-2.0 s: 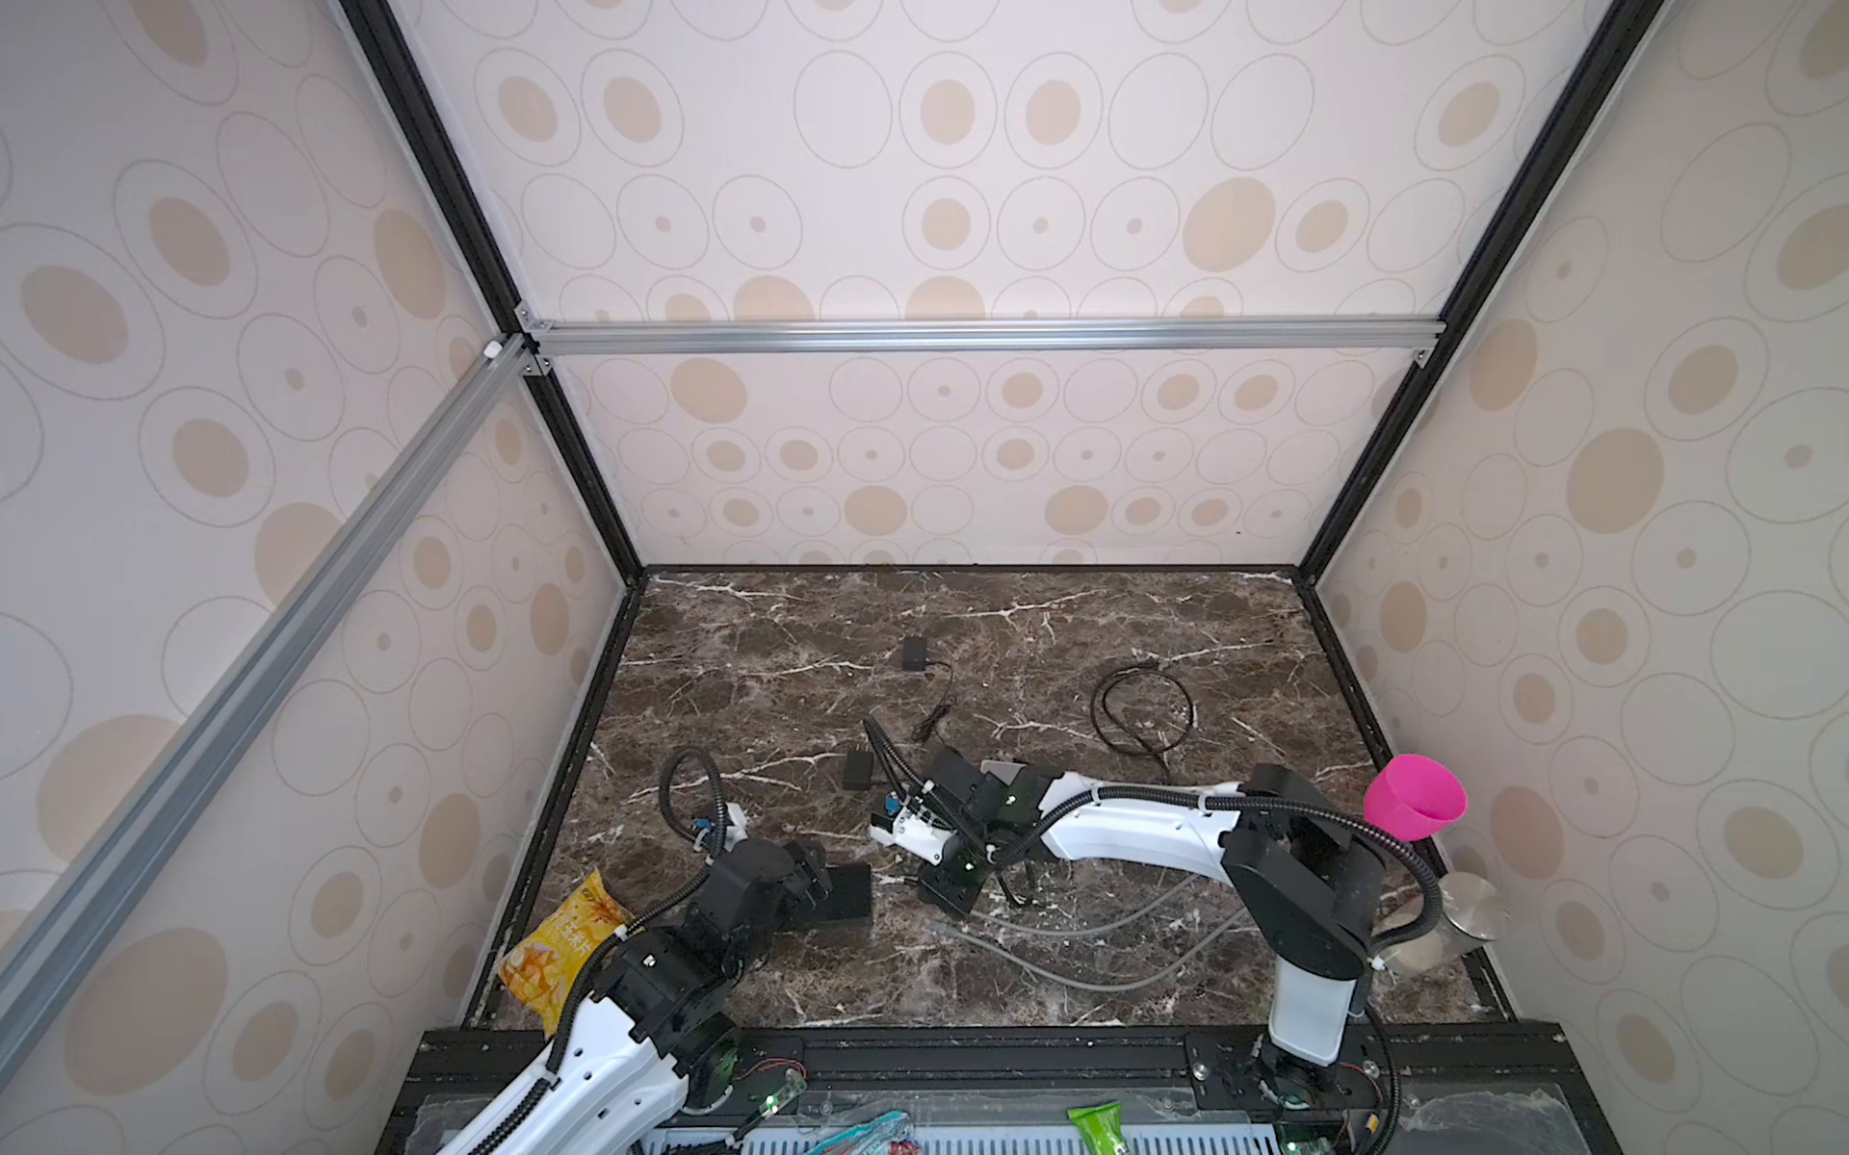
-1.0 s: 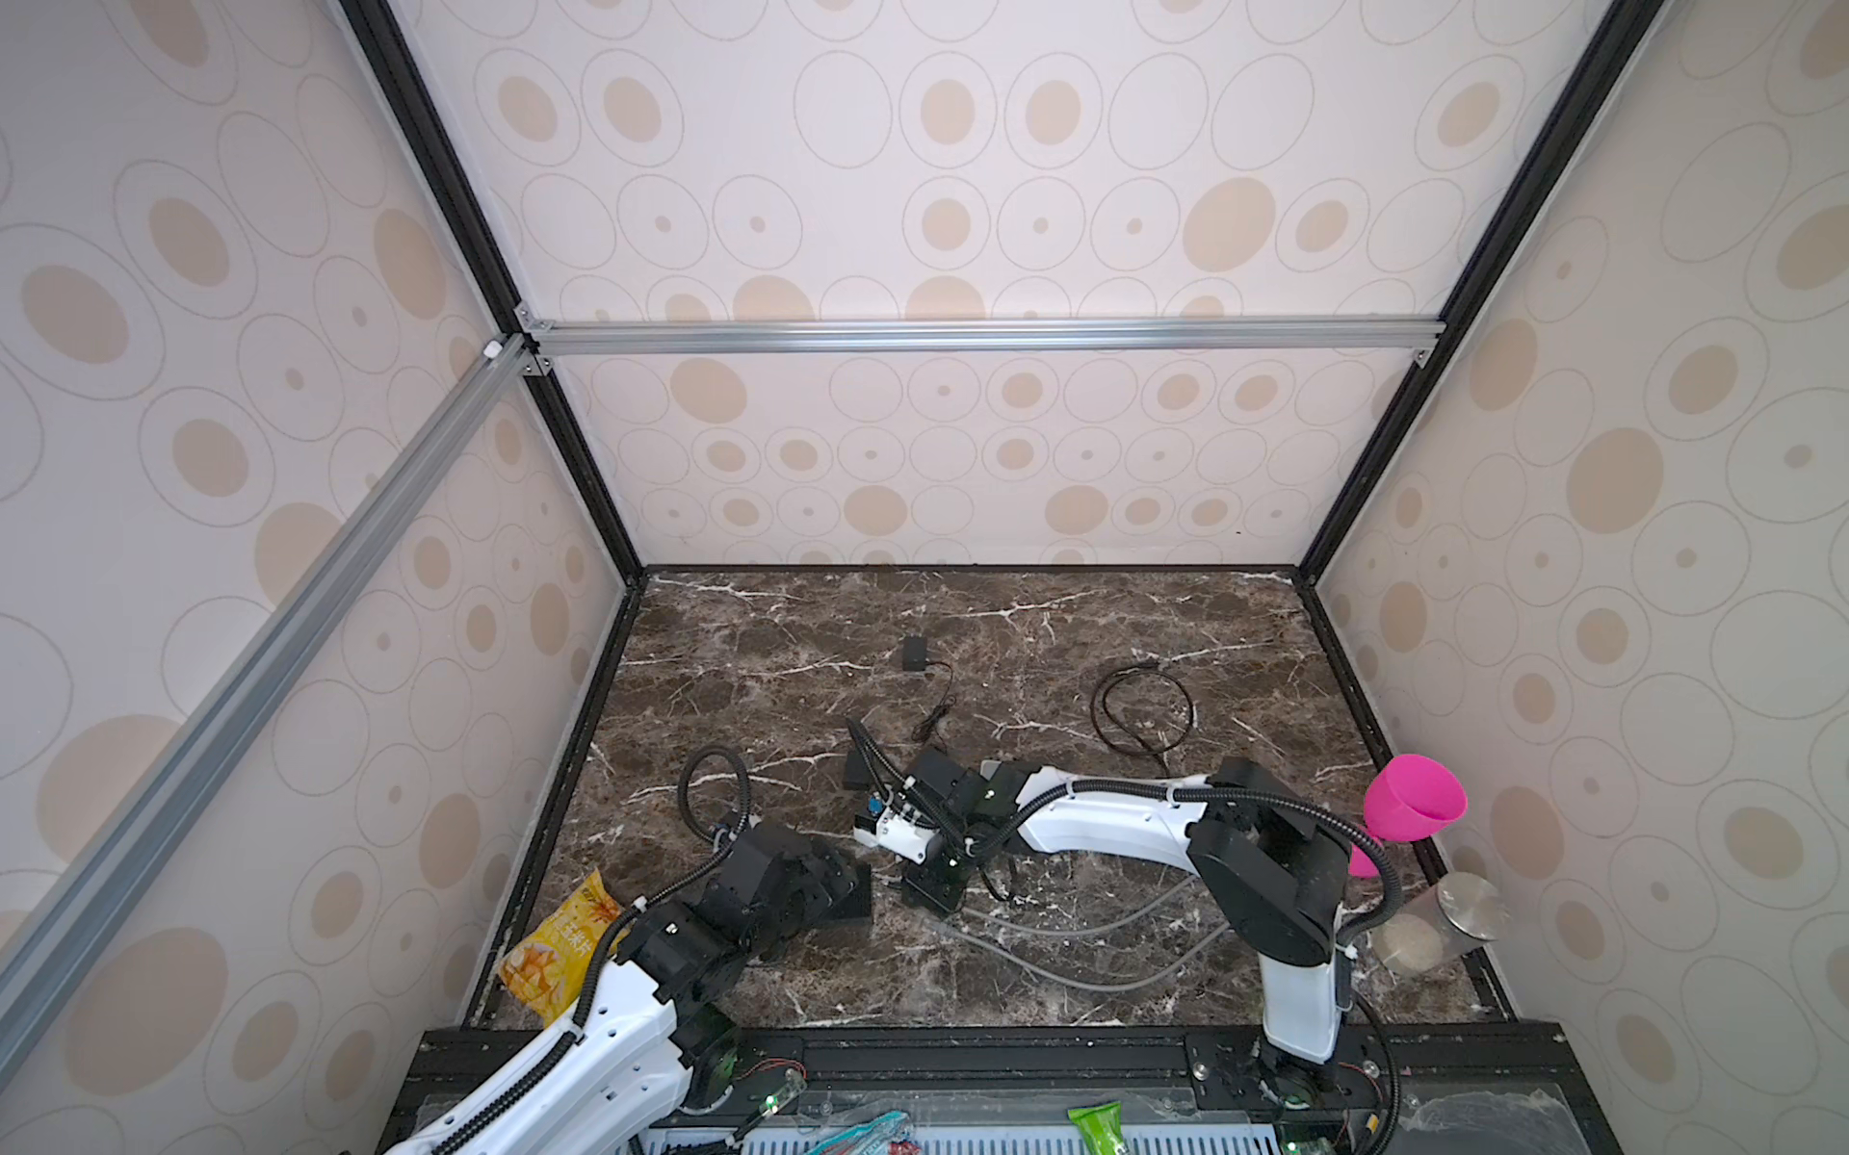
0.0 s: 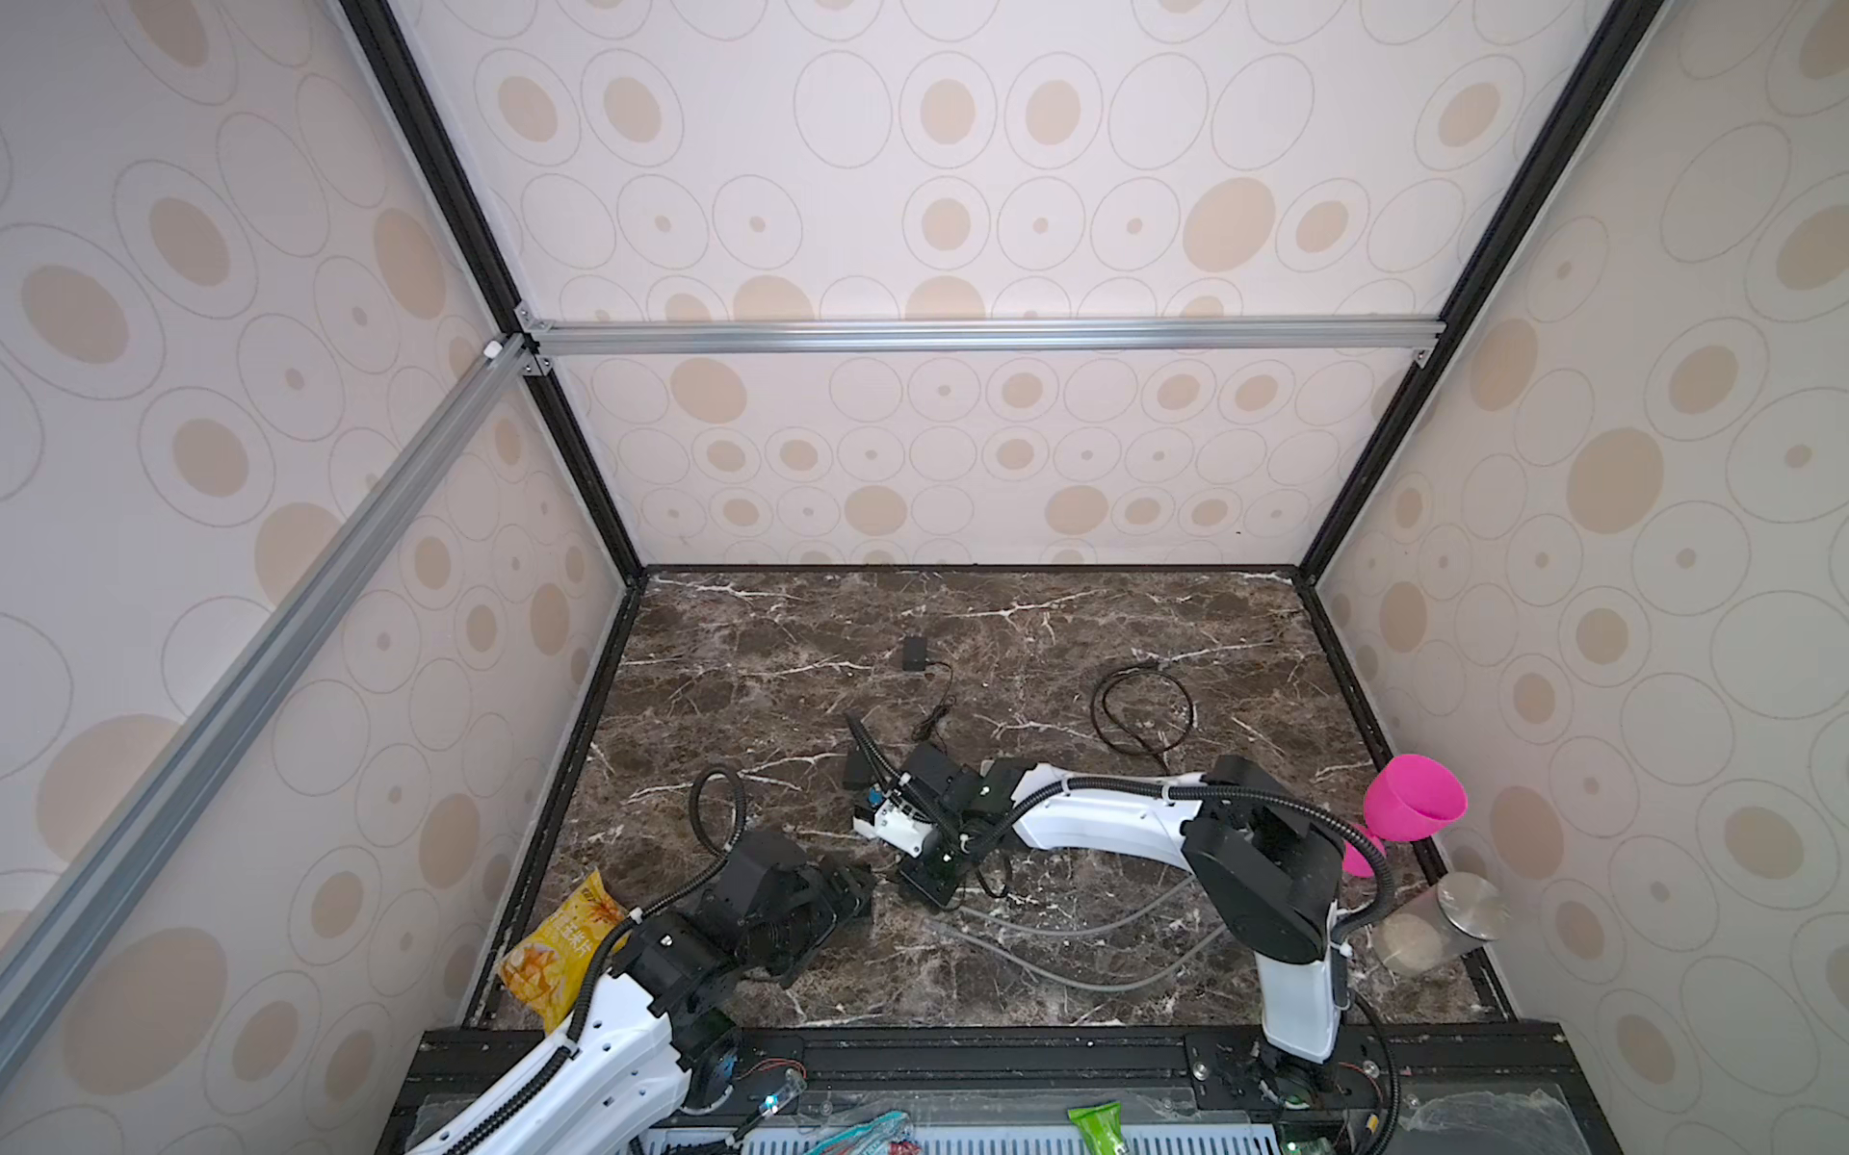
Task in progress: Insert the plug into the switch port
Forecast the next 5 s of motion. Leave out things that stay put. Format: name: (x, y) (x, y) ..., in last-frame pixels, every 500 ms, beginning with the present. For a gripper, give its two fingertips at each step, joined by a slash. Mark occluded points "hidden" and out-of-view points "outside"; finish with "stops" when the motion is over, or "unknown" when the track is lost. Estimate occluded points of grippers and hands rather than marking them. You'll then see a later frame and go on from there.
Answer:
black network switch: (818, 892) (818, 892) (818, 892) (809, 880) (800, 867) (792, 855) (792, 852) (792, 852) (792, 851) (794, 847) (805, 842)
robot's left gripper: (826, 943)/(870, 886) (838, 949)/(880, 893) (853, 919)/(895, 868) (836, 887)/(884, 842) (795, 877)/(847, 830) (766, 862)/(820, 812) (763, 866)/(820, 823) (757, 866)/(814, 825) (746, 866)/(802, 821) (727, 888)/(783, 838) (748, 860)/(806, 822)
robot's right gripper: (904, 895)/(904, 894) (901, 892)/(901, 892) (910, 887)/(910, 887) (914, 863)/(915, 862) (914, 864)/(915, 864) (909, 869)/(909, 869) (914, 873)/(915, 872) (907, 881)/(907, 880) (889, 867)/(890, 866) (868, 827)/(868, 827) (858, 844)/(859, 844)

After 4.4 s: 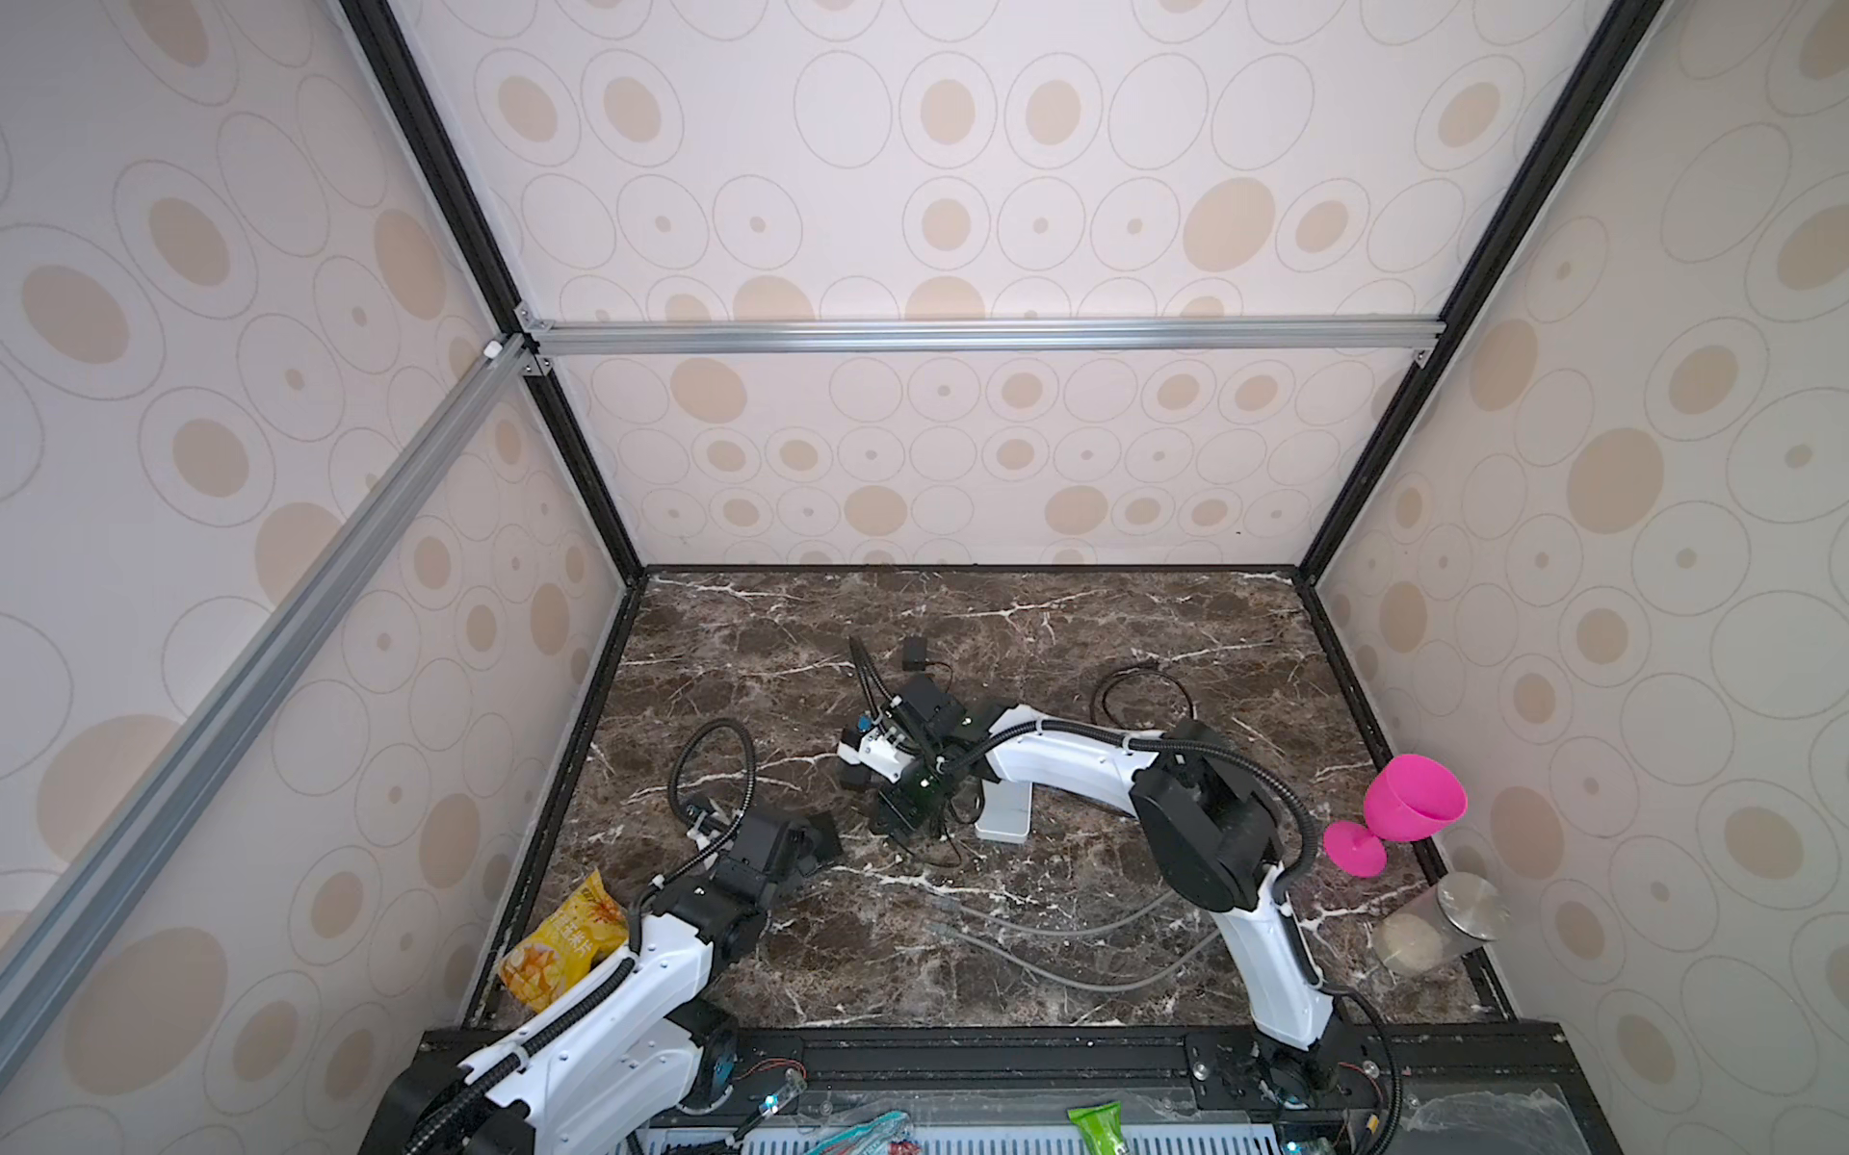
robot's left gripper: (726, 890)/(784, 841) (744, 862)/(802, 822) (758, 858)/(816, 823) (762, 858)/(816, 827) (768, 843)/(816, 818) (751, 850)/(812, 815) (748, 857)/(808, 820) (748, 860)/(808, 823) stops
robot's right gripper: (872, 828)/(872, 828) (859, 843)/(860, 843) (870, 883)/(870, 882) (917, 896)/(917, 895) (918, 838)/(919, 838) (889, 815)/(890, 815) (871, 812)/(872, 811) (887, 838)/(887, 837) (860, 797)/(860, 796) (877, 842)/(877, 842) (904, 847)/(905, 847)

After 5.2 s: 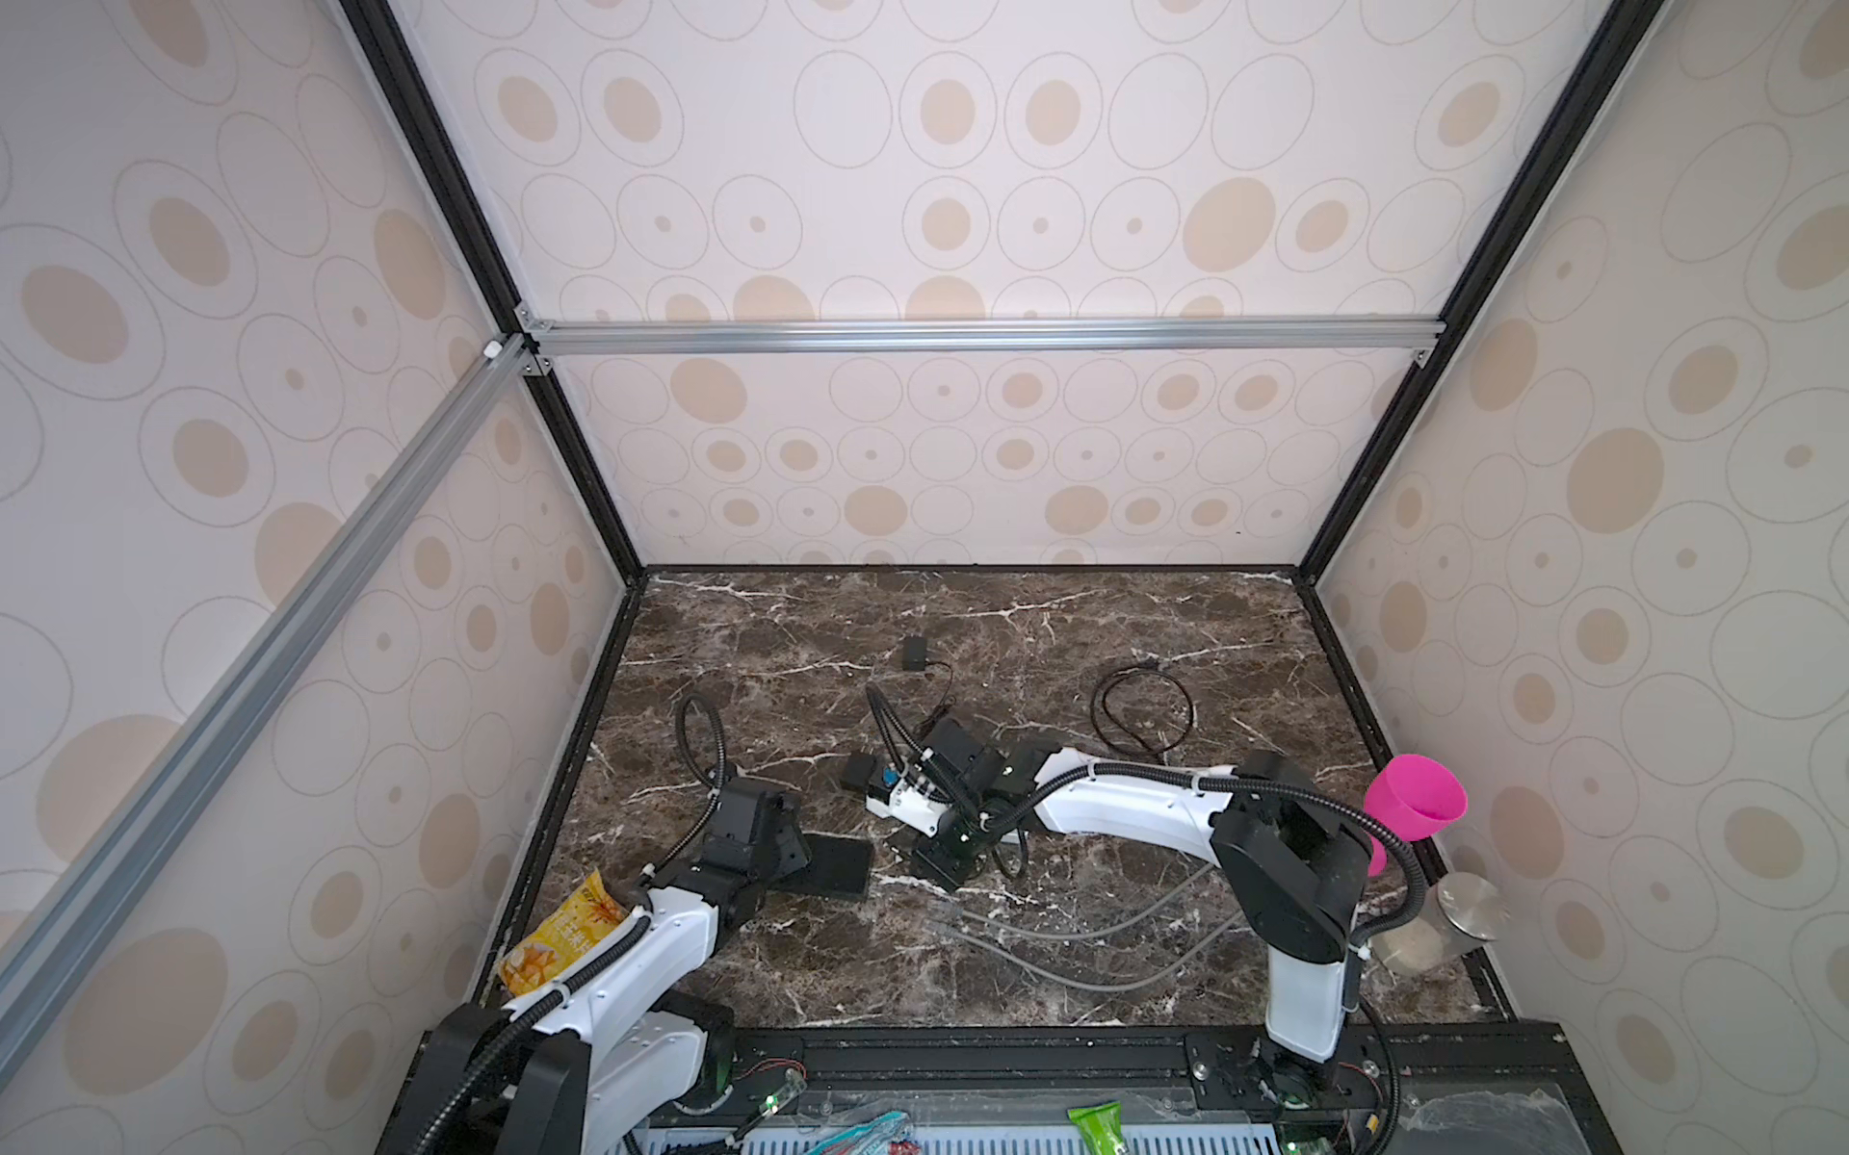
robot's left gripper: (757, 846)/(794, 826) (765, 844)/(797, 827) (767, 843)/(800, 826) (765, 842)/(800, 824) (767, 843)/(802, 825) (767, 843)/(802, 825) (768, 842)/(803, 825) (773, 838)/(809, 822) (773, 838)/(810, 822) (779, 802)/(831, 782) (871, 779)/(901, 794)
robot's right gripper: (915, 873)/(916, 872) (908, 888)/(909, 887) (909, 884)/(910, 883) (908, 887)/(909, 887) (904, 893)/(904, 893) (900, 897)/(900, 896) (902, 896)/(902, 895) (903, 886)/(903, 885) (903, 887)/(904, 887) (949, 889)/(949, 888) (982, 893)/(982, 892)

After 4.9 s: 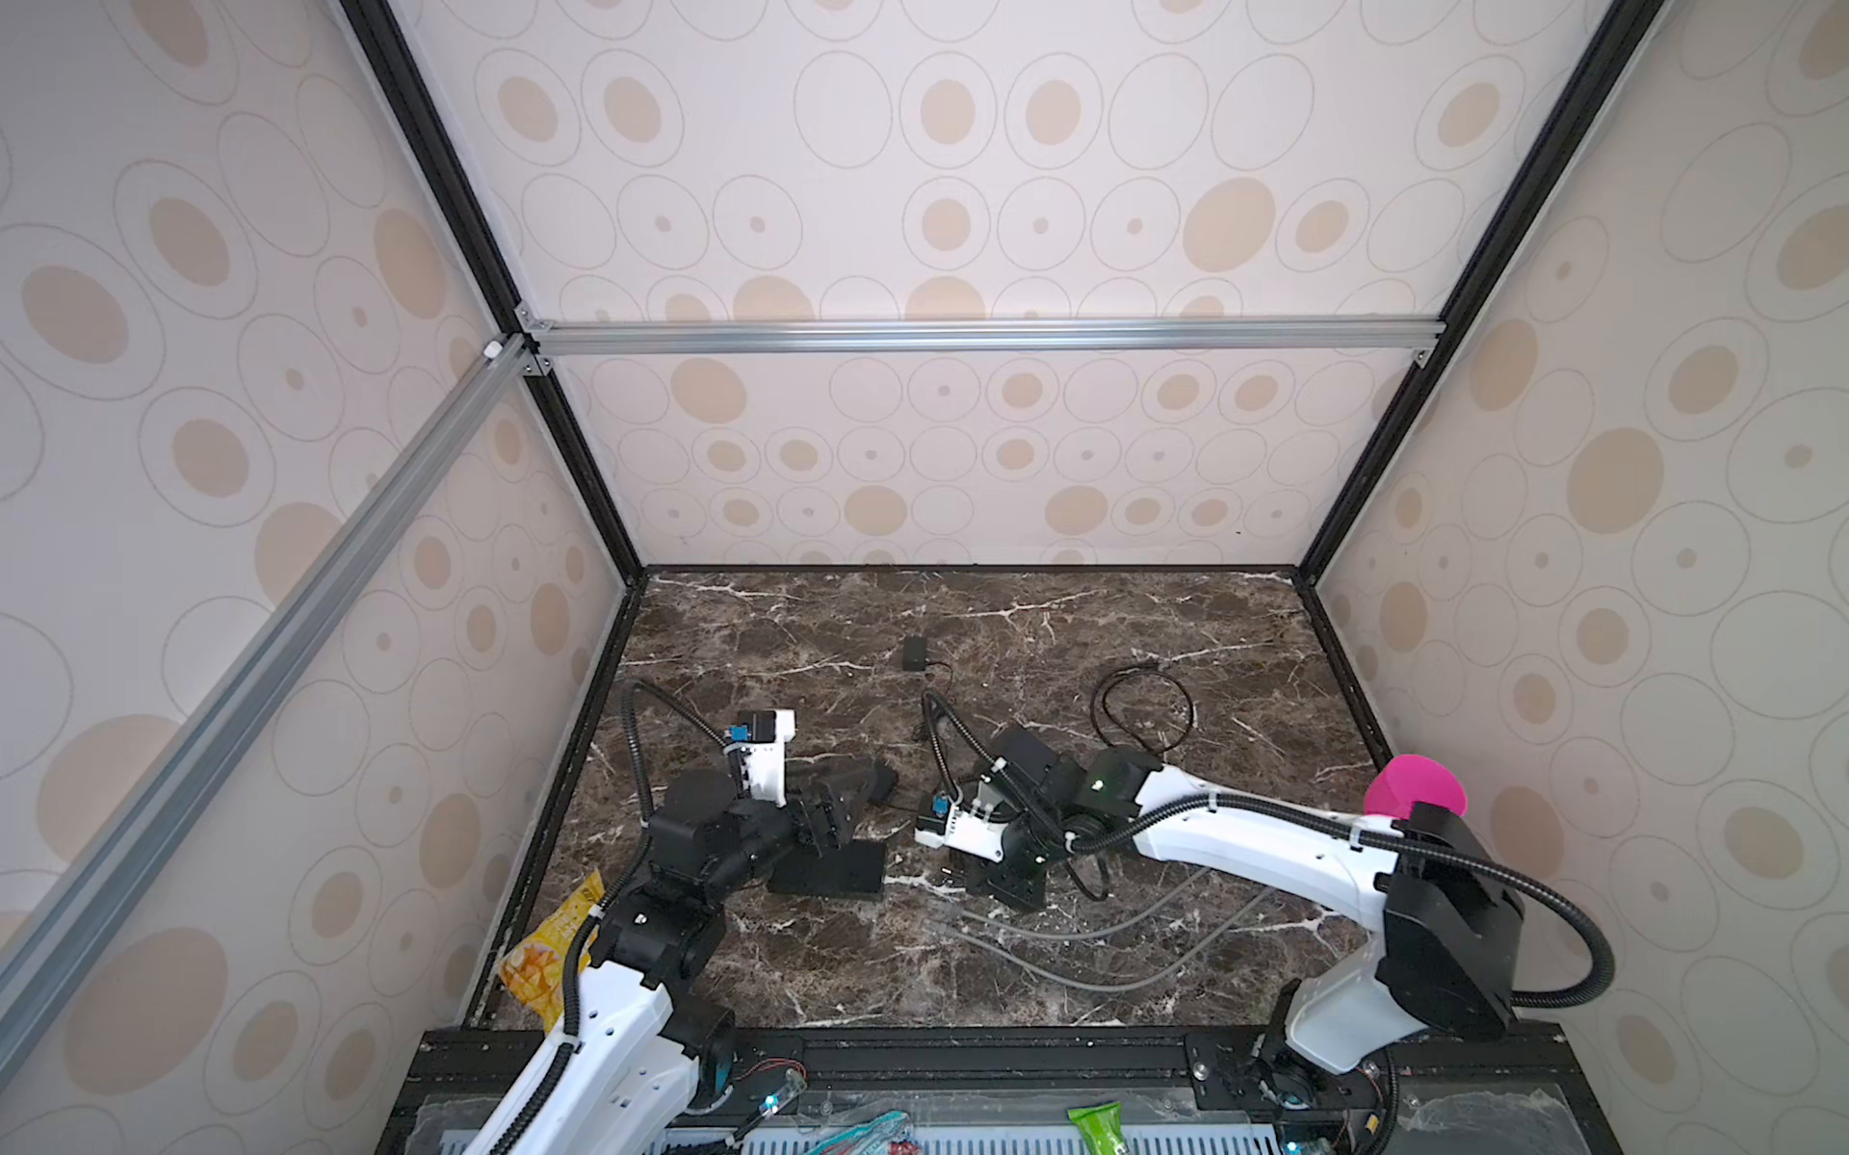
black power adapter with cord: (878, 783) (897, 797) (904, 803) stops
robot's left gripper: (840, 771)/(876, 776) (955, 856)/(972, 888) (989, 902)/(992, 915) (989, 896)/(997, 931) (989, 890)/(998, 926) (982, 880)/(995, 925) (987, 891)/(993, 919) (989, 903)/(989, 903) stops
robot's right gripper: (972, 888)/(972, 887) (1003, 906)/(1003, 905) stops

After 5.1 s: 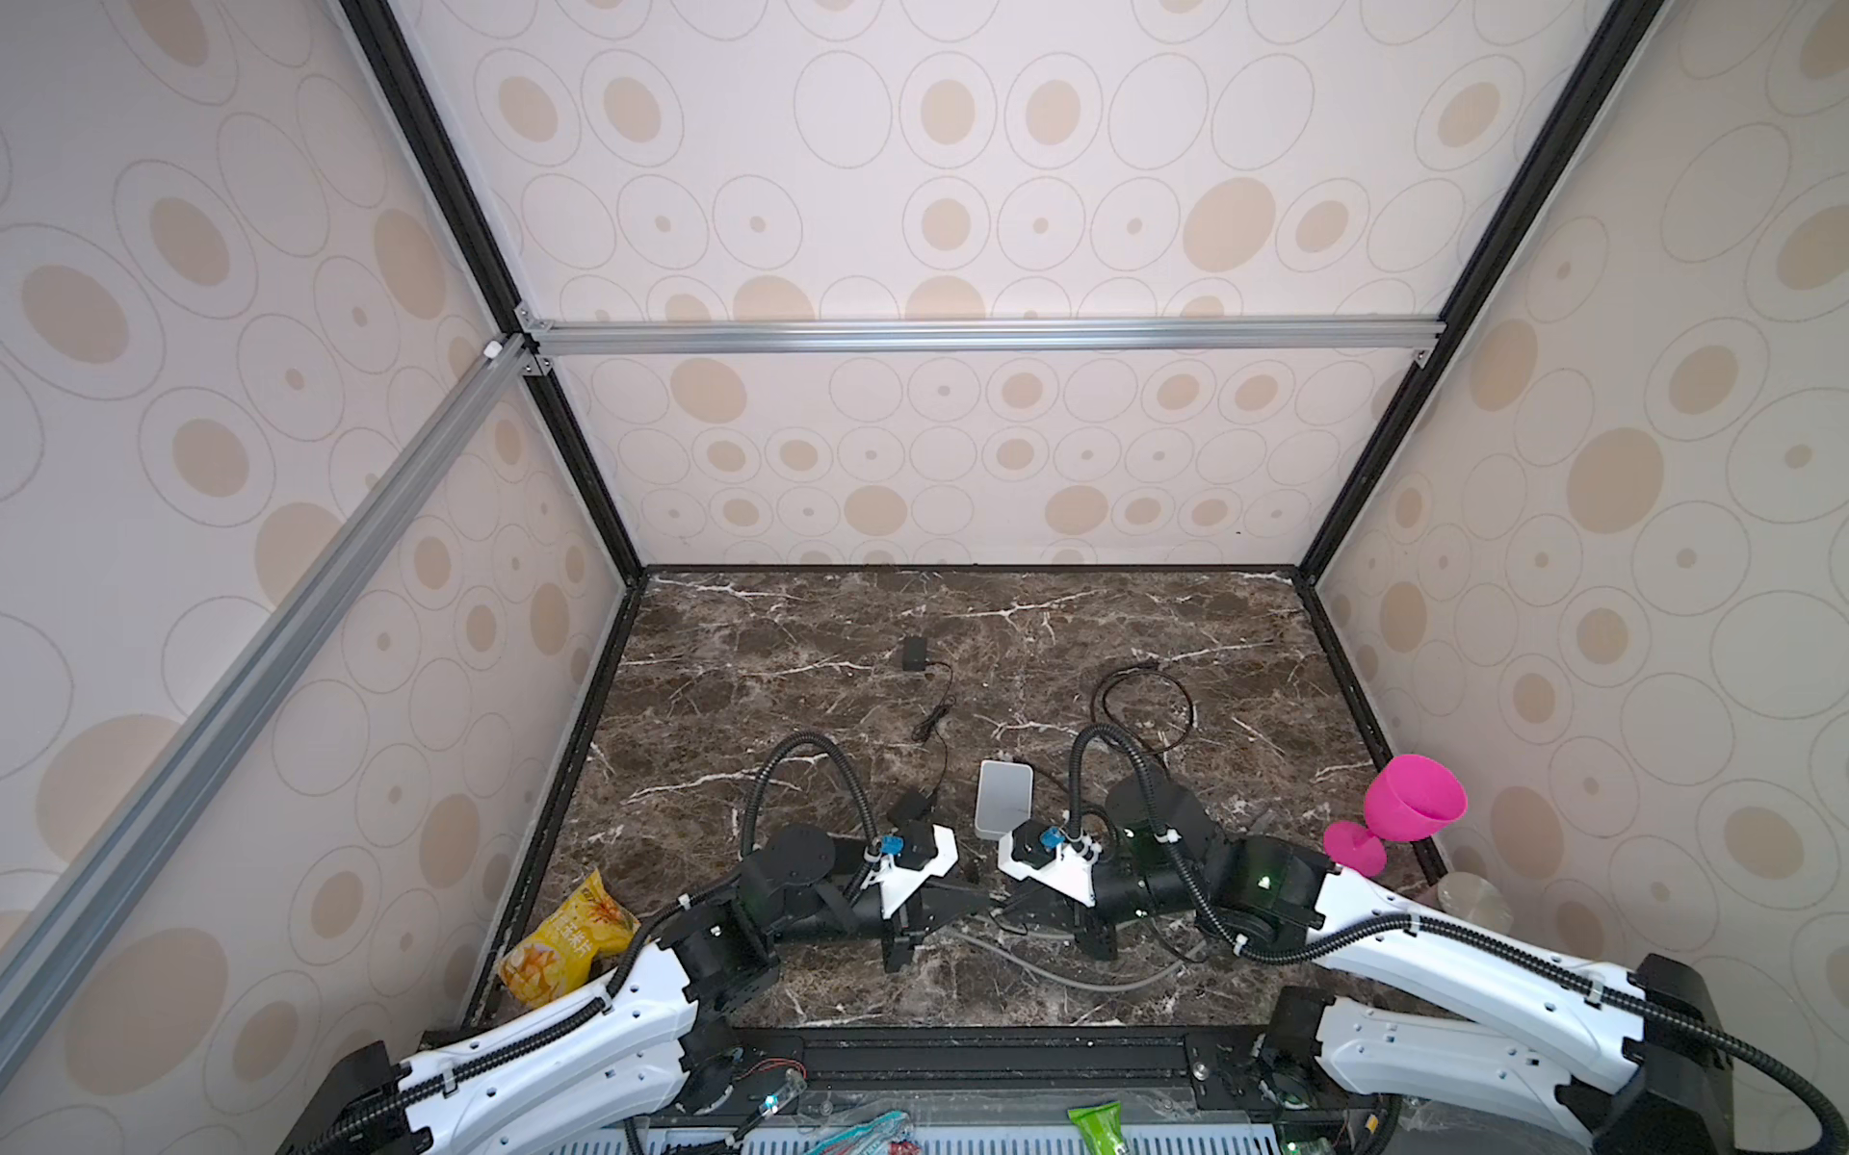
robot's left gripper: (986, 895)/(986, 899) (823, 788)/(884, 793) (764, 866)/(805, 837) (776, 860)/(804, 837) stops
robot's right gripper: (1005, 909)/(1005, 909) (1009, 799)/(1009, 799) (946, 885)/(946, 885) (925, 892)/(925, 892) (926, 884)/(926, 884) (924, 884)/(924, 884) (920, 883)/(920, 883) (919, 880)/(919, 880) (918, 878)/(918, 878) (916, 870)/(916, 870) (925, 885)/(925, 885)

